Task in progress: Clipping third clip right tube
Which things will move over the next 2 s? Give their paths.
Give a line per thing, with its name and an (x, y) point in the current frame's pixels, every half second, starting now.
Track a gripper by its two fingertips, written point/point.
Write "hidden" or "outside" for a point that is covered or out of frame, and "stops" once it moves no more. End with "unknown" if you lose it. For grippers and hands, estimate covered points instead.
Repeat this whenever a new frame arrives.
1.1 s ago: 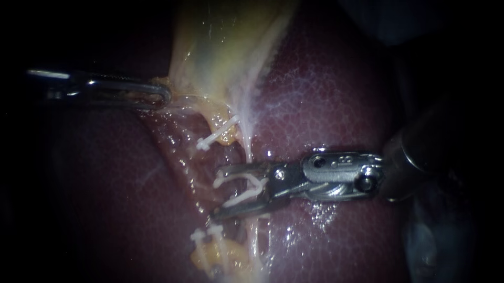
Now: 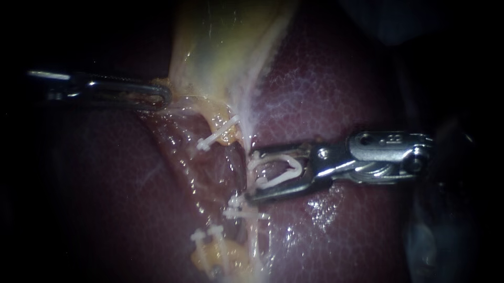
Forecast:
white surgical clip: (276, 171) (280, 164) (267, 168) (257, 158) (247, 147)
right gripper: (250, 154)/(247, 198) (257, 148)/(251, 188) (247, 155)/(239, 192) (234, 145)/(230, 177) (220, 136)/(221, 163)

